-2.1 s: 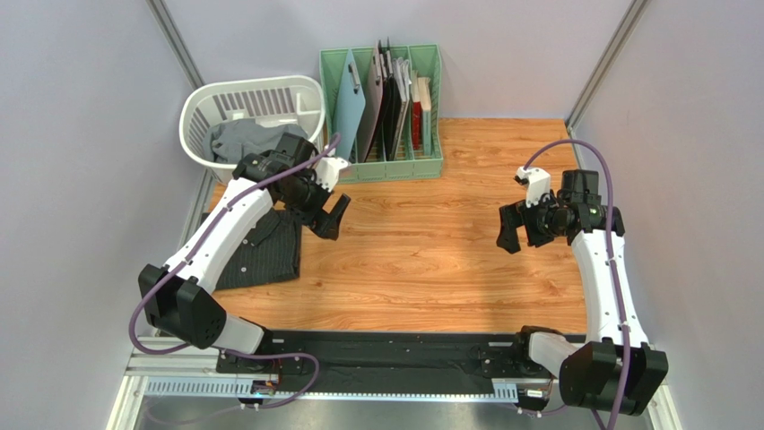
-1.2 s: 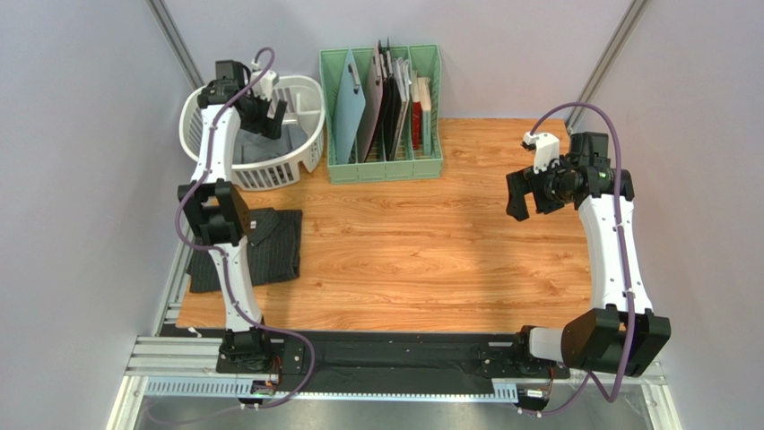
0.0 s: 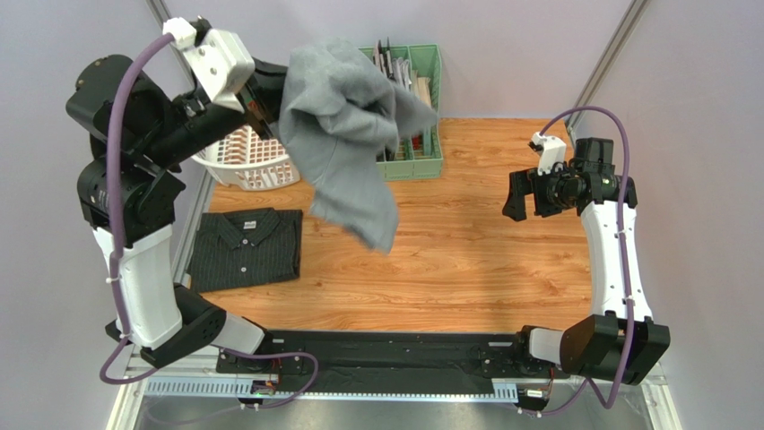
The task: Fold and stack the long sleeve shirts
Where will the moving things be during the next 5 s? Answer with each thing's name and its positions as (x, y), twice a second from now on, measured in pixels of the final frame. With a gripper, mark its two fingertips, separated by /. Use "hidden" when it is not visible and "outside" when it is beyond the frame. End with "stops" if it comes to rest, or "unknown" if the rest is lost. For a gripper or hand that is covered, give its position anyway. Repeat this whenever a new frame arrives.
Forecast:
grey long sleeve shirt: (349, 135) (435, 252) (439, 258) (439, 258) (439, 258) (439, 258) (439, 258) (439, 258) (439, 258) (441, 257) (447, 246)
robot's left gripper: (326, 72)/(326, 72) (430, 157)/(440, 186) (327, 203)/(343, 219) (332, 221)/(347, 232) (320, 227)/(337, 236) (318, 227)/(332, 235) (319, 223)/(335, 228) (316, 211)/(334, 217) (309, 204)/(329, 211) stops
robot's right gripper: (505, 212)/(536, 204) (512, 213)/(545, 207) (473, 252)/(492, 227) (441, 256)/(448, 227) (417, 266)/(417, 243) (428, 199)/(428, 199) (406, 271)/(407, 254) (394, 211)/(415, 200) (386, 222)/(409, 218) (382, 205)/(382, 205) (381, 158)/(381, 158)

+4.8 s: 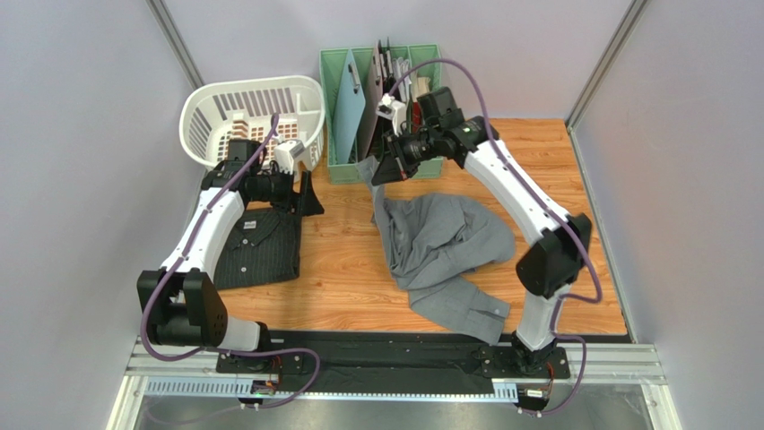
grey long sleeve shirt: (445, 255) (451, 226) (454, 219) (461, 235) (470, 238) (445, 245) (428, 248) (427, 238) (419, 244) (411, 255) (411, 255)
robot's left gripper: (304, 205)/(323, 210) (308, 190)/(325, 198) (342, 188)/(353, 206) (380, 178)/(389, 201) (416, 190)/(416, 204) (381, 190)/(381, 190) (360, 207)/(360, 207) (337, 243)/(337, 243) (347, 235)/(347, 235) (356, 241)/(356, 241) (357, 240)/(357, 240)
robot's right gripper: (375, 181)/(375, 181) (461, 63)/(461, 63) (505, 32)/(505, 32) (587, 118)/(587, 118) (638, 142)/(638, 142) (537, 89)/(537, 89) (465, 293)/(465, 293) (533, 171)/(533, 171) (501, 107)/(518, 94) (439, 201)/(452, 188) (404, 264)/(402, 241)

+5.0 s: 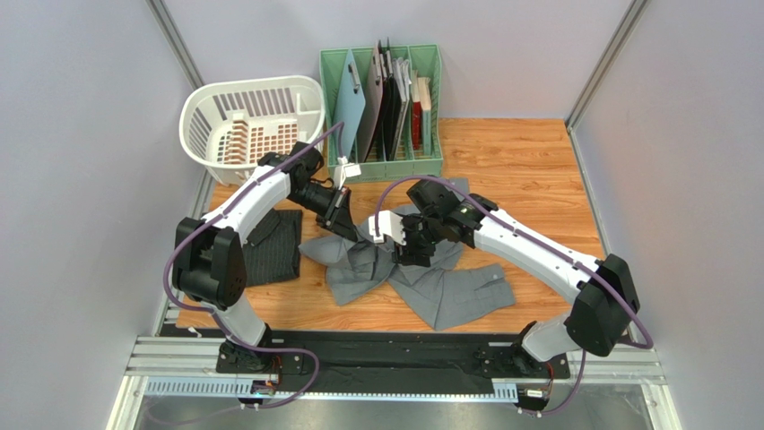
grey long sleeve shirt: (411, 255) (411, 255) (407, 254) (406, 249) (406, 254) (406, 255) (406, 255) (413, 248) (423, 242) stops
robot's left gripper: (357, 240)/(357, 240) (353, 237)/(353, 237) (338, 215)/(338, 215) (337, 215)/(337, 215) (340, 222)/(340, 222) (342, 230)/(342, 230) (335, 233)/(335, 233) (314, 206)/(316, 207) (317, 226)/(335, 250) (330, 246)/(345, 278) (333, 241)/(343, 271)
robot's right gripper: (404, 264)/(402, 241) (409, 255)/(409, 255) (477, 235)/(477, 235) (522, 157)/(526, 148) (466, 222)/(482, 216) (426, 248)/(447, 257) (439, 232)/(439, 232) (455, 180)/(455, 180) (482, 148)/(482, 148) (488, 145)/(488, 145) (492, 145)/(492, 145)

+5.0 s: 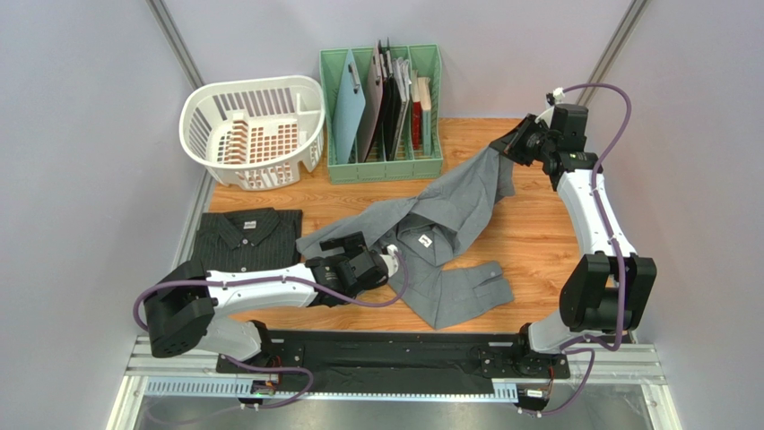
grey long sleeve shirt: (425, 239) (424, 236) (424, 195) (476, 185) (469, 194) (453, 196) (434, 229) (429, 243) (433, 247) (444, 257) (444, 257)
robot's left gripper: (331, 239)/(342, 269) (308, 227)/(308, 227) (317, 150)/(317, 150) (306, 149)/(306, 149) (340, 83)/(340, 83) (301, 157)/(301, 157) (325, 272)/(325, 283) (331, 258)/(333, 270) (332, 259)/(334, 265) (336, 299)/(336, 301) (348, 258)/(349, 262)
robot's right gripper: (493, 145)/(493, 145) (500, 144)/(500, 144) (571, 85)/(571, 85) (654, 68)/(654, 68) (604, 17)/(604, 17) (661, 78)/(661, 78) (537, 279)/(552, 249) (525, 237)/(538, 223) (512, 245)/(523, 242) (544, 300)/(554, 297) (540, 228)/(551, 225)

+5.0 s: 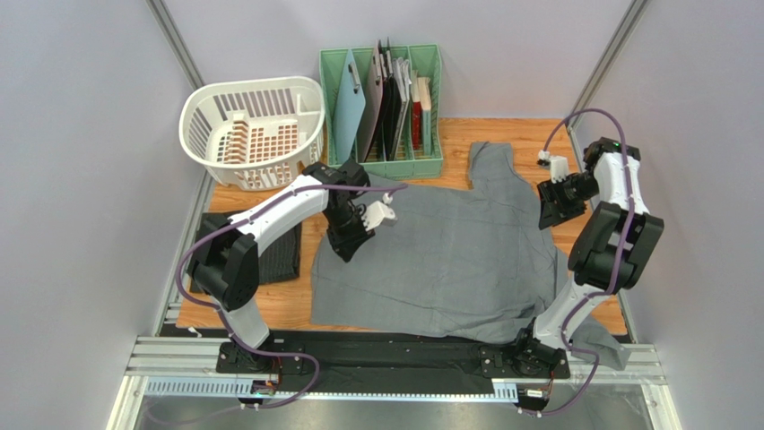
robot's left gripper: (348, 258)/(349, 262) (335, 273)/(335, 273) (328, 286)/(329, 288) (351, 182)/(354, 189) (359, 183)/(359, 192) (359, 188)/(357, 196) (358, 181)/(357, 190) (361, 186)/(359, 192) (359, 190)/(359, 190) (357, 177)/(357, 177) (344, 194)/(344, 194)
robot's right gripper: (540, 228)/(551, 225) (512, 245)/(522, 241) (508, 264)/(516, 260) (527, 191)/(539, 190) (522, 188)/(534, 189) (510, 189)/(521, 189) (511, 189)/(520, 189) (510, 189)/(517, 189) (511, 189)/(511, 189) (524, 175)/(524, 175) (527, 204)/(527, 204)

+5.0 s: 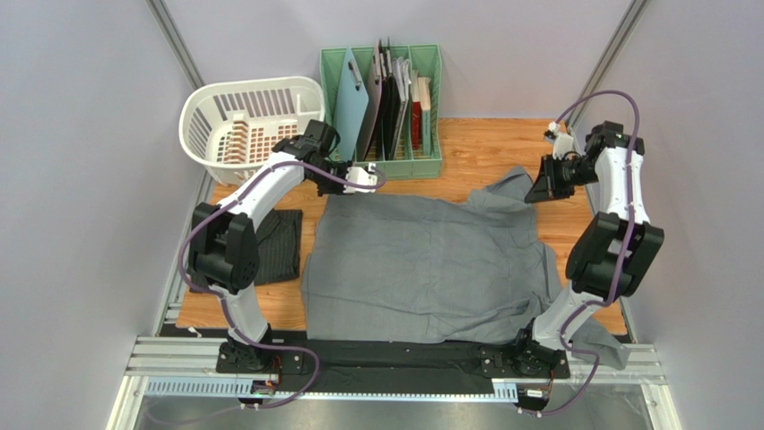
robot's left gripper: (345, 191)/(345, 191) (335, 247)/(334, 248) (340, 218)/(340, 222) (345, 211)/(346, 217) (344, 212)/(345, 217) (342, 212)/(343, 217) (343, 200)/(345, 205) (339, 193)/(342, 199) (343, 214)/(346, 223) (333, 213)/(343, 247) (333, 200)/(346, 234)
robot's right gripper: (527, 201)/(527, 201) (519, 261)/(527, 259) (528, 216)/(541, 216) (521, 193)/(538, 200) (509, 206)/(521, 216) (510, 208)/(510, 208) (491, 200)/(491, 200) (449, 259)/(462, 237) (464, 263)/(468, 259) (469, 279)/(474, 271) (447, 269)/(451, 265)

